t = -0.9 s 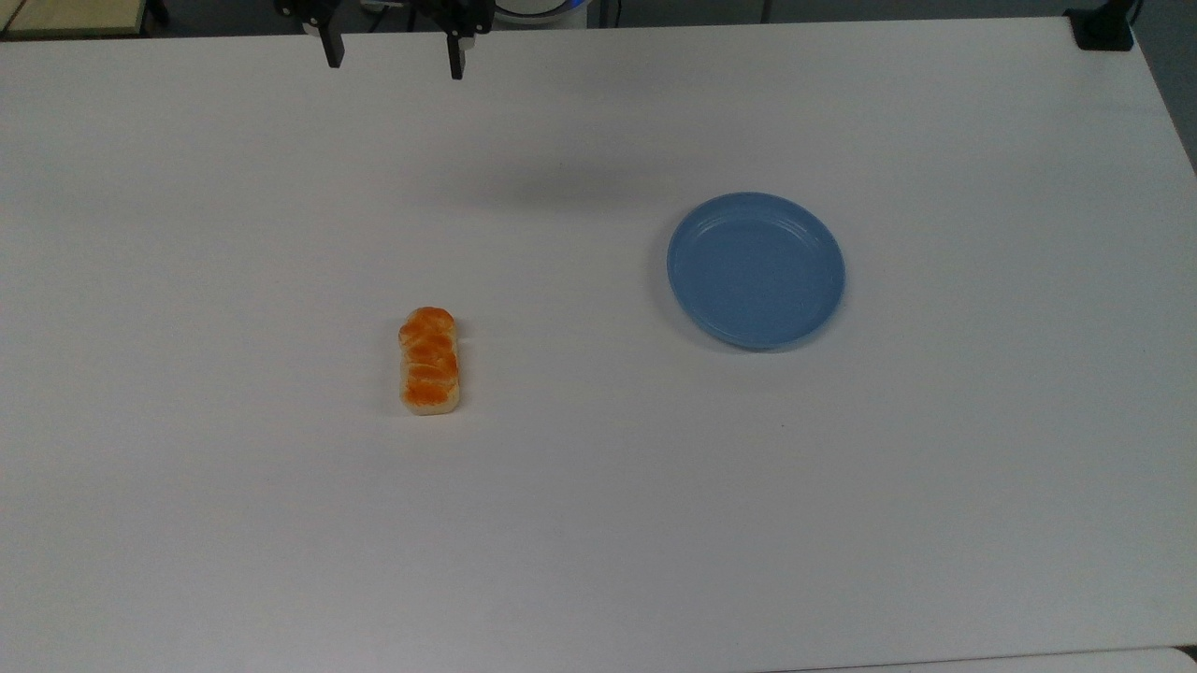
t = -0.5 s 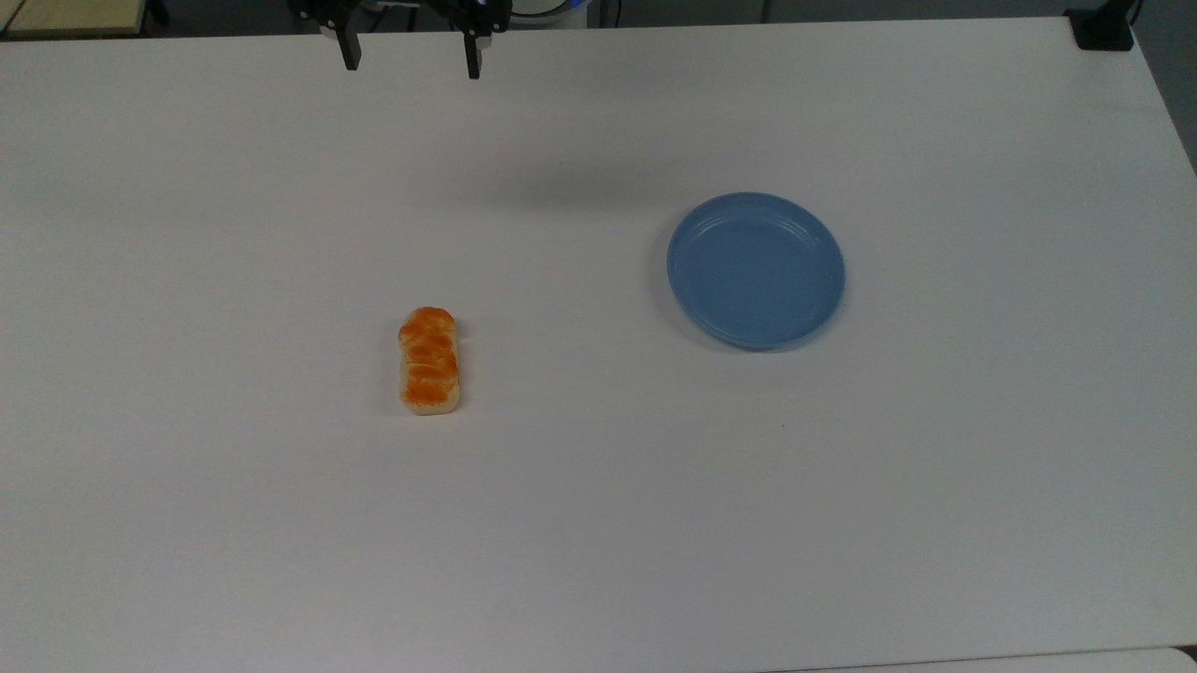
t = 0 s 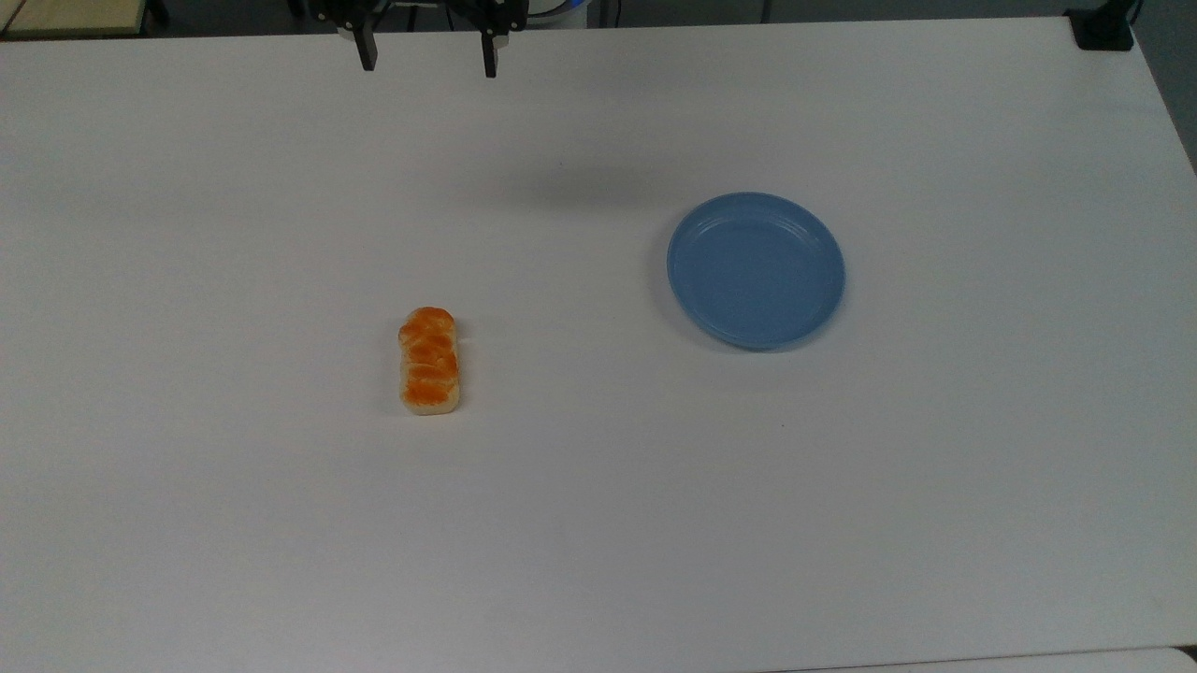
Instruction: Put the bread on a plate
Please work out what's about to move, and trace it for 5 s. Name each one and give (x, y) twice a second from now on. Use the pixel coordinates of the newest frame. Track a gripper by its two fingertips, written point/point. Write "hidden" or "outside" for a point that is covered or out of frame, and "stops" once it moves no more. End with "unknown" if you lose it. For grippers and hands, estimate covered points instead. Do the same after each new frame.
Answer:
golden bread roll: (430, 361) (430, 361) (430, 361) (430, 361) (430, 361) (430, 361) (430, 361) (430, 361) (426, 361) (436, 359) (520, 295)
gripper: (379, 68)/(488, 76) (374, 67)/(482, 76) (378, 64)/(485, 72) (378, 64)/(485, 72) (383, 96)/(487, 95) (370, 243)/(465, 244) (377, 321)/(465, 325) (380, 347)/(464, 353) (383, 361)/(461, 369) (422, 370)/(453, 375) (486, 300)/(518, 301)

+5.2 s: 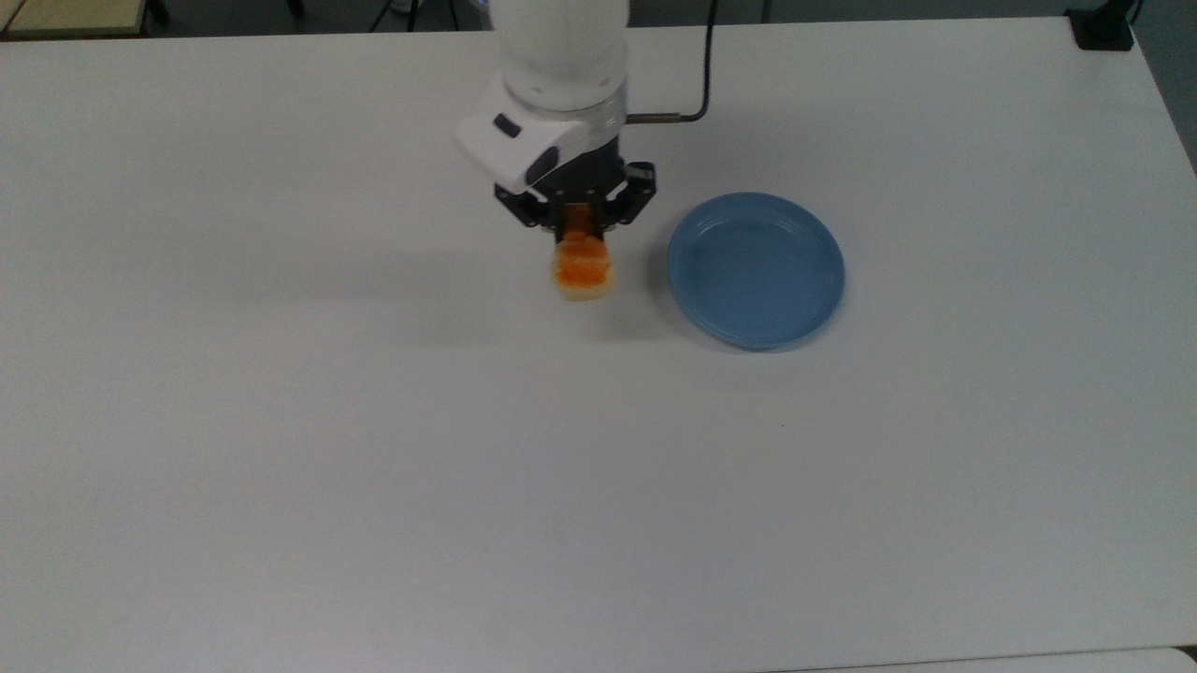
golden bread roll: (582, 243) (725, 210) (752, 249) (750, 264) stops
gripper: (569, 253)/(604, 253) (717, 220)/(751, 222) (749, 264)/(779, 270) (743, 277)/(784, 285) (724, 267)/(805, 285) (612, 184)/(703, 208) (389, 17)/(497, 28) outside (327, 6)/(434, 17) (398, 65)/(504, 78) (382, 54)/(488, 67)

